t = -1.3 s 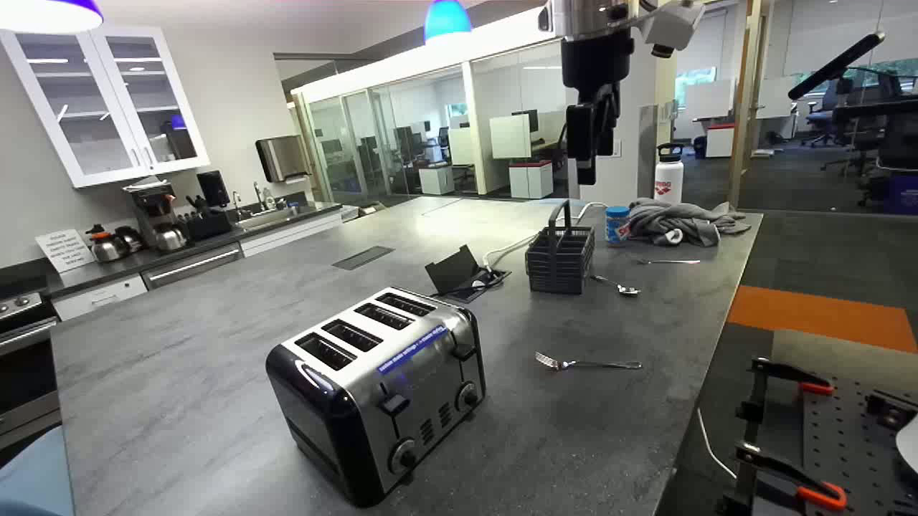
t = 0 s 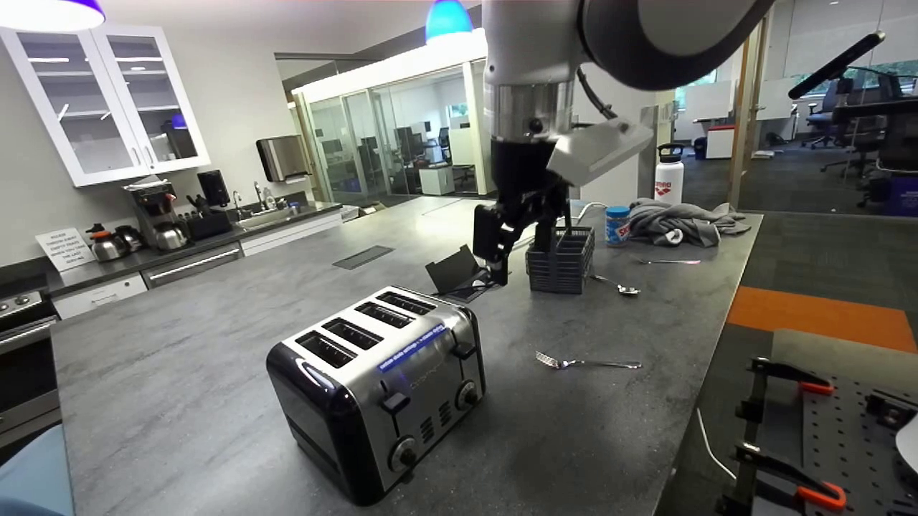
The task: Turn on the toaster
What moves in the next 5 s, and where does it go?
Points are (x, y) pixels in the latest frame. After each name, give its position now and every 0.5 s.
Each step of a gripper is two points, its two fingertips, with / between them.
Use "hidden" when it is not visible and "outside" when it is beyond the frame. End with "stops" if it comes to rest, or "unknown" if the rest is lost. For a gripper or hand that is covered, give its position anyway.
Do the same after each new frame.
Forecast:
black toaster lever: (463, 350) (463, 350) (463, 350) (463, 350) (463, 350) (464, 351) (465, 358) (466, 364) (468, 376) stops
gripper: (540, 249)/(501, 278) (518, 294)/(479, 322) (513, 296)/(481, 317) (488, 313)/(479, 318) (472, 333)/(472, 333) (461, 338)/(461, 338) (459, 345)/(458, 345) (462, 348)/(461, 348) (467, 361)/(467, 361) (469, 375)/(469, 375) (469, 375)/(468, 375)

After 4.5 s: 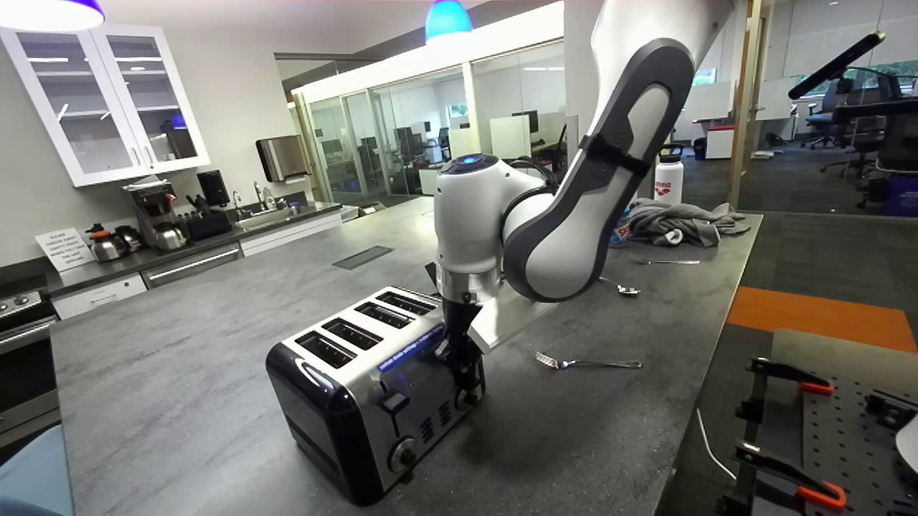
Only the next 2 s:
gripper: (469, 374)/(469, 375) (469, 375)/(468, 375) (469, 372)/(469, 372) (467, 343)/(466, 343) (477, 300)/(477, 300)

